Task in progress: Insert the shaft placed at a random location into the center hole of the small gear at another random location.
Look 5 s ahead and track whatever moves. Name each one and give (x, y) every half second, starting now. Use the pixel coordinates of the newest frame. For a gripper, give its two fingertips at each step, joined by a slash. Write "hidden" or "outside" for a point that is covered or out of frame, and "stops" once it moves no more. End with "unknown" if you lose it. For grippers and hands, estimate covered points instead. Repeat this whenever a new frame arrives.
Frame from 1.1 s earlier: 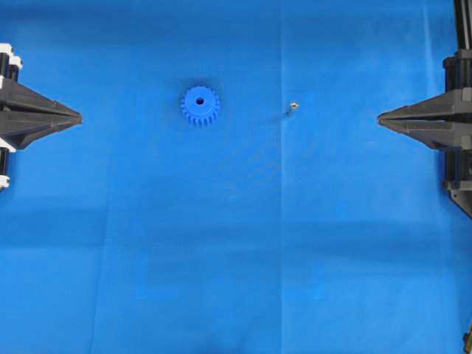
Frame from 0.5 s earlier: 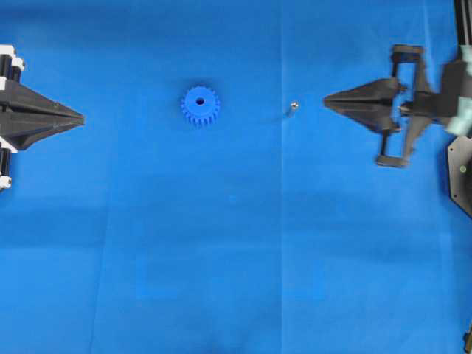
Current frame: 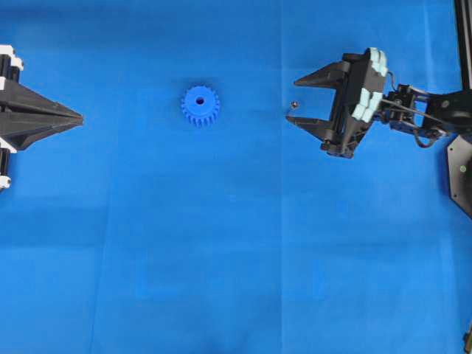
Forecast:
small metal shaft: (293, 108) (293, 107) (293, 106) (282, 101) (256, 95) (229, 89) (211, 87) (199, 89) (199, 93) (200, 97) (202, 99)
robot's right gripper: (289, 118)/(299, 86) (288, 114)/(296, 91) (291, 108)/(292, 104) (291, 101)/(293, 97) (286, 95)/(287, 91) (232, 90)/(234, 86) (196, 86)/(197, 82) (192, 89)/(194, 85) (193, 95)/(194, 90) (195, 99)/(196, 95) (196, 101)/(197, 97)

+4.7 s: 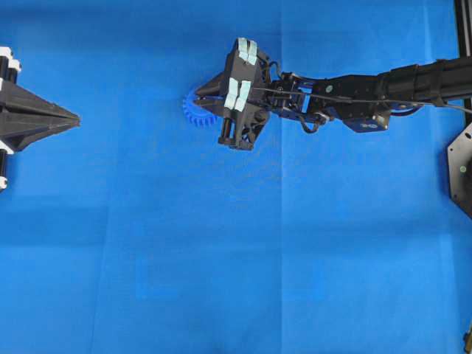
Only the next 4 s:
robot's right gripper: (195, 100)/(196, 96) (195, 105)/(199, 93) (188, 118)/(200, 81) (186, 103)/(198, 62) (217, 112)/(228, 71) (276, 121)/(286, 79) (284, 120)/(295, 78) stops

